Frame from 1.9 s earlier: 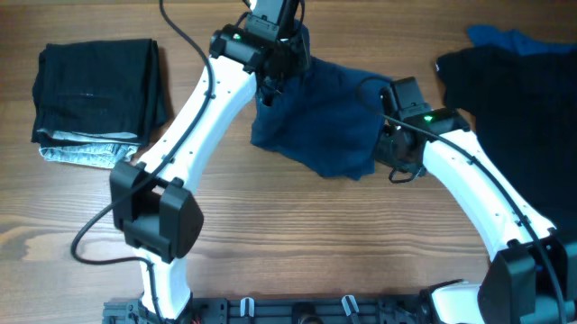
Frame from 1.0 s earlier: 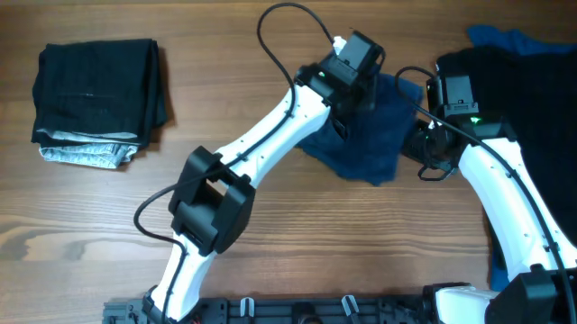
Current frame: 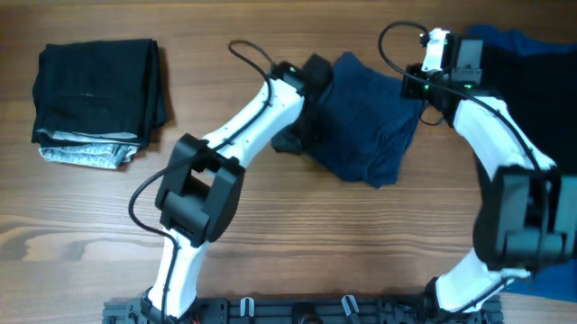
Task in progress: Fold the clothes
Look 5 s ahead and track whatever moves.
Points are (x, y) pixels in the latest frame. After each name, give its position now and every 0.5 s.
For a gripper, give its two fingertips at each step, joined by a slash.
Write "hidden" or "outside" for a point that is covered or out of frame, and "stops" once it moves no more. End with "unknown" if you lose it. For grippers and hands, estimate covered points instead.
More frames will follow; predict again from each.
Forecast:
navy blue shorts: (359, 122) (341, 128) (323, 127) (316, 126) (316, 126) (316, 126) (316, 126) (316, 126) (316, 126) (316, 125) (322, 127)
robot's left gripper: (302, 152)/(302, 152) (282, 130)/(283, 130) (213, 108)/(221, 105) (239, 155)/(249, 151) (242, 173)/(266, 164) (244, 169)/(269, 161) (260, 170)/(266, 168) (261, 170)/(261, 170) stops
robot's right gripper: (408, 76)/(409, 76) (399, 131)/(399, 131) (359, 157)/(359, 157) (342, 158)/(345, 160) (341, 158)/(345, 160) (341, 158)/(345, 160) (343, 158)/(347, 159) (344, 141)/(366, 152) (331, 148)/(355, 160) (331, 154)/(342, 161) (343, 160)/(343, 160)

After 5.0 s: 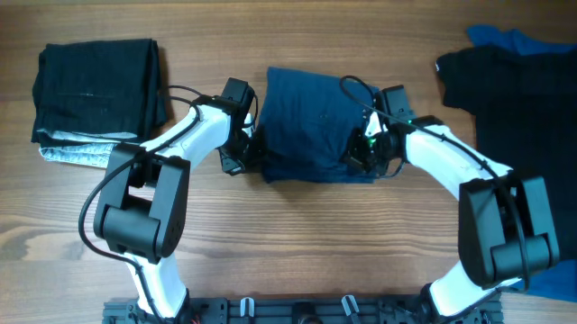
navy blue shorts: (322, 127) (321, 129) (322, 135) (323, 136) (324, 137) (322, 137) (322, 138) (321, 139) (322, 137) (312, 133) (294, 131)
robot's left gripper: (261, 170)/(261, 170) (261, 170)/(261, 170) (261, 170)/(261, 170) (248, 151)/(266, 146) (294, 153)/(294, 153) (291, 144)/(291, 144) (288, 128)/(288, 128) (304, 53)/(305, 53) (296, 74)/(296, 74) (283, 138)/(283, 138) (243, 139)/(245, 139)
robot's right gripper: (343, 160)/(343, 160) (362, 154)/(362, 155) (366, 165)/(366, 166) (361, 129)/(374, 133) (355, 166)/(355, 166) (360, 140)/(360, 140) (364, 133)/(364, 133) (385, 87)/(386, 87) (380, 104)/(383, 106) (423, 67)/(464, 81) (423, 67)/(465, 81)

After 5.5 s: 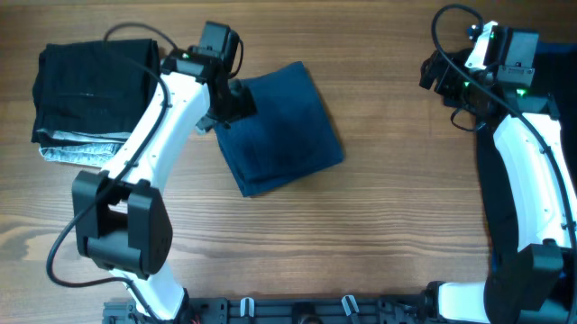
navy blue shorts: (277, 128) (277, 128) (277, 128) (278, 127) (278, 123) (258, 96) (179, 39) (121, 18) (95, 28) (106, 57) (110, 79)
robot's left gripper: (212, 124)/(246, 112) (238, 170)/(256, 157) (222, 170)/(252, 148) (231, 169)/(263, 151) (252, 161)/(252, 160) (236, 109)/(237, 109) (140, 4)/(141, 4) (90, 12)/(91, 11) (80, 15)/(81, 15) (88, 72)/(89, 72) (102, 128)/(118, 108)

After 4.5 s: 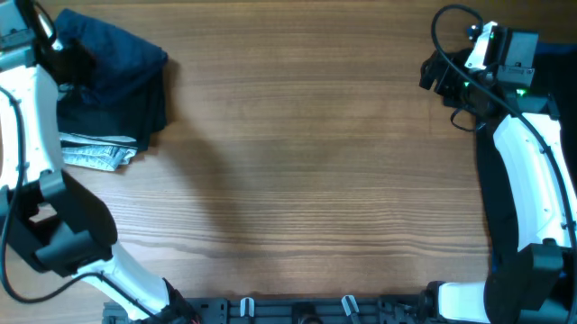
navy blue shorts: (106, 57) (110, 79) (108, 79) (108, 80) (107, 80) (106, 81) (105, 83) (102, 83) (105, 84) stops
robot's left gripper: (88, 72)/(89, 72) (102, 128)/(118, 108) (64, 60)/(64, 60) (76, 111)/(76, 111) (48, 75)/(55, 66) (131, 116)/(135, 113) (153, 111)/(156, 108) (169, 74)/(175, 71) (119, 30)/(130, 25) (68, 58)/(82, 50) (52, 55)/(60, 49)

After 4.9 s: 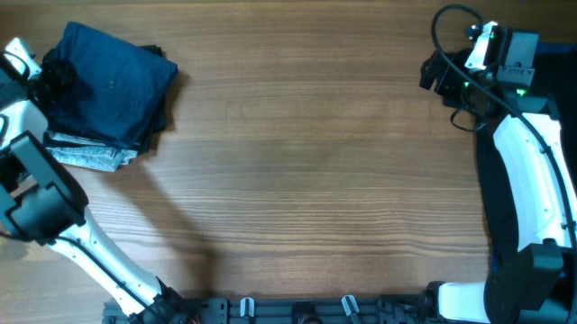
navy blue shorts: (110, 85) (102, 84) (95, 82) (91, 80) stops
robot's left gripper: (62, 72)/(72, 64) (158, 55)/(158, 55) (181, 101)/(183, 101) (162, 76)/(168, 76) (174, 84)/(179, 83) (153, 141)/(158, 139) (154, 138)/(159, 136) (154, 103)/(197, 92) stops
robot's right gripper: (424, 67)/(465, 81) (424, 67)/(465, 81) (424, 67)/(465, 81) (424, 67)/(465, 82) (424, 67)/(465, 81) (424, 67)/(465, 81) (424, 67)/(465, 81) (424, 67)/(465, 81) (424, 67)/(465, 82) (447, 64)/(506, 67) (436, 173)/(490, 162)

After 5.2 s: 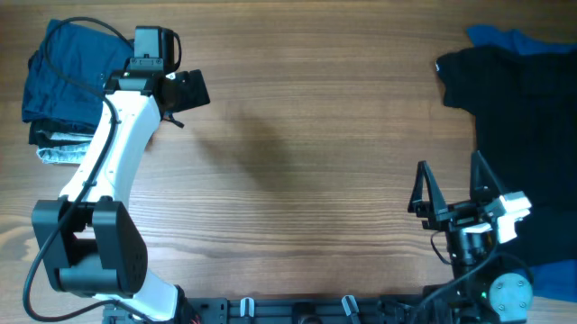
robot's left gripper: (154, 104)/(197, 93) (154, 104)/(198, 93) (154, 104)/(198, 93) (154, 104)/(198, 93) (142, 91)/(188, 78) (69, 176)/(134, 159) (124, 190)/(176, 184) (150, 169)/(194, 165) (155, 175)/(198, 171) stops
robot's right gripper: (423, 163)/(472, 152) (403, 165)/(450, 157) (396, 171)/(443, 163) stops

